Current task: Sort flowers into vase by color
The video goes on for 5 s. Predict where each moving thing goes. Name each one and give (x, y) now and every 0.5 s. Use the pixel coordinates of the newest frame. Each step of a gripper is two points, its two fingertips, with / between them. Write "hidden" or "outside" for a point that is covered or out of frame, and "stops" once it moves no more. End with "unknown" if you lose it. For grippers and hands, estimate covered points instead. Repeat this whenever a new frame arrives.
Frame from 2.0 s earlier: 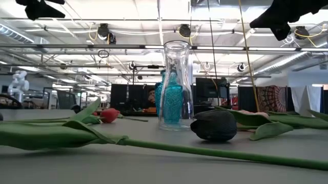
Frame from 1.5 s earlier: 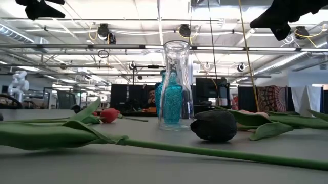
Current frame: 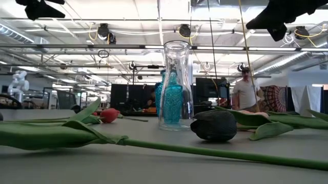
robot's left gripper: (66, 16)/(64, 3) (66, 16)/(64, 3) (66, 16)/(64, 3) (66, 14)/(63, 5) (67, 14)/(63, 5) (66, 16)/outside (65, 15)/outside (63, 4)/outside outside outside (77, 6)/outside
robot's right gripper: (246, 27)/(246, 27) (243, 16)/(243, 16) (238, 29)/(238, 29) (233, 36)/(233, 36) (227, 26)/(227, 26) (223, 22)/(223, 22) (208, 28)/(208, 28) (206, 43)/(214, 48) (206, 46)/(222, 54) (213, 54)/(229, 60) (229, 68)/(245, 69)

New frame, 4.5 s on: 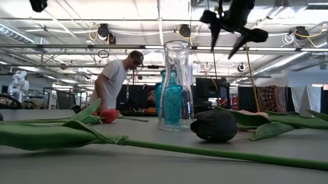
robot's left gripper: outside (77, 6)/outside (84, 10)/outside stops
robot's right gripper: (213, 54)/(229, 60) (229, 68)/(245, 69) (232, 90)/(247, 89) (228, 106)/(243, 104) (235, 112)/(250, 112) (236, 117)/(251, 120) (227, 113)/(241, 118) (230, 114)/(243, 118) (232, 119)/(246, 123) (237, 113)/(252, 115) (229, 111)/(241, 114)

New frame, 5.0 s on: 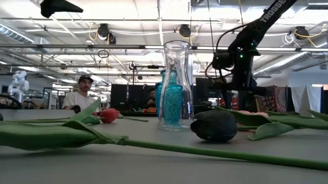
pink tulip: hidden hidden hidden hidden hidden hidden hidden (239, 98) (229, 71) (219, 41) (205, 17)
robot's right gripper: (229, 111)/(241, 114) (230, 118)/(242, 120) (237, 121)/(250, 122) (241, 121)/(255, 122) (244, 122)/(252, 122) (247, 122)/(248, 122) (247, 121)/(247, 121) (237, 102)/(237, 102) (229, 72)/(229, 72) (218, 33)/(218, 33) outside

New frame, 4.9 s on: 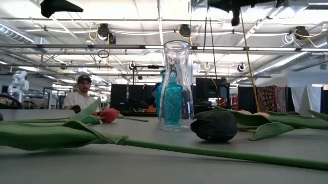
pink tulip: (207, 18) (198, 14) (182, 14) (170, 16) (170, 17) (170, 18) (170, 20) (171, 24) (168, 28) (167, 32) (166, 34)
robot's right gripper: (208, 3)/(208, 3) outside outside (169, 4)/(169, 4) (169, 8)/(169, 8) (170, 10)/(170, 10) (169, 14)/(169, 14) (170, 22)/(170, 22) (167, 26)/(167, 26) (165, 30)/(165, 30) (166, 34)/(166, 34)

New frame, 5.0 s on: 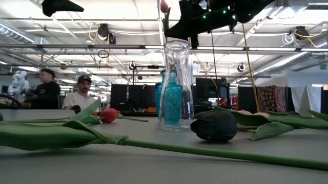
pink tulip: (166, 34) (166, 34) (166, 37) (163, 48) (161, 60) (160, 63) stops
robot's right gripper: (166, 34)/(166, 34) (166, 34)/(166, 34) (166, 34)/(166, 34) (165, 35)/(167, 38) (164, 34)/(168, 40) (167, 28)/(169, 33) (172, 20)/(172, 21) (174, 16)/(174, 16) (204, 5)/(204, 5) (243, 9)/(243, 10) (259, 9)/(259, 10)

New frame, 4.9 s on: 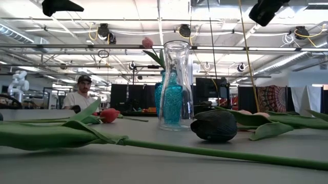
robot's right gripper: (259, 10)/(259, 10) (255, 16)/(254, 16) (262, 29)/(262, 29) (263, 48)/(262, 48) (270, 68)/(270, 68) (284, 79)/(284, 79) (271, 92)/(271, 92) (270, 101)/(270, 101) (270, 111)/(269, 111) (260, 113)/(260, 113) (267, 112)/(260, 111)

